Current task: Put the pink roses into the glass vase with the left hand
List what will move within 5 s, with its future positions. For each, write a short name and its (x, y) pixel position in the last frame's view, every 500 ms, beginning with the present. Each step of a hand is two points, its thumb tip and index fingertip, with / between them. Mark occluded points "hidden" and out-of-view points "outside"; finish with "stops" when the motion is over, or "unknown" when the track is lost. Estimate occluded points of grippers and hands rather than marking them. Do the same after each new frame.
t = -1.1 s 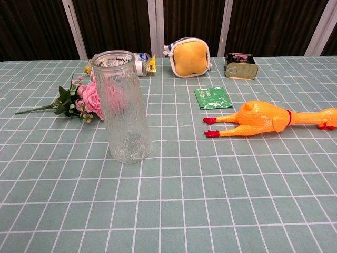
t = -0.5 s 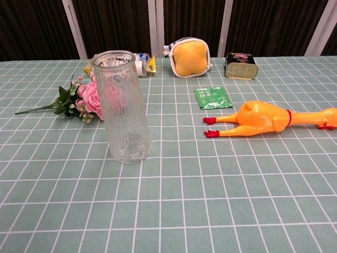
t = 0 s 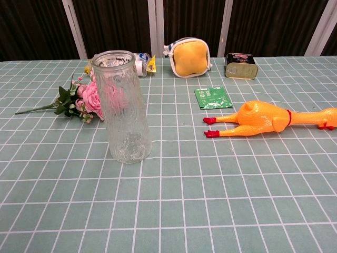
pink rose bouquet: (84, 99) (84, 99) (84, 99) (84, 99) (84, 99) (85, 99) (87, 98) (88, 95) (77, 64) (51, 33) (19, 9)
left robot hand: outside outside outside (32, 103)/(46, 64) (62, 110)/(72, 73) (86, 116)/(95, 82) (93, 115)/(103, 87) (96, 108)/(105, 87) (84, 75)/(92, 57) outside outside

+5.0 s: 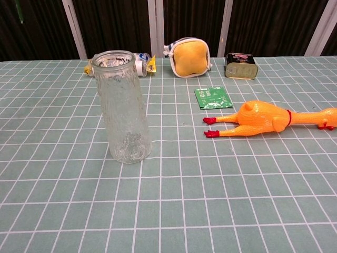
pink rose bouquet: (19, 9) (70, 9) (103, 16) (111, 18) (111, 18) (105, 18) (104, 31) (97, 40) (95, 41) (92, 40) (92, 40)
left robot hand: outside outside outside outside outside outside (115, 4)/(99, 5) (107, 21)/(89, 14) (95, 36)/(75, 20) (46, 43)/(50, 24) outside

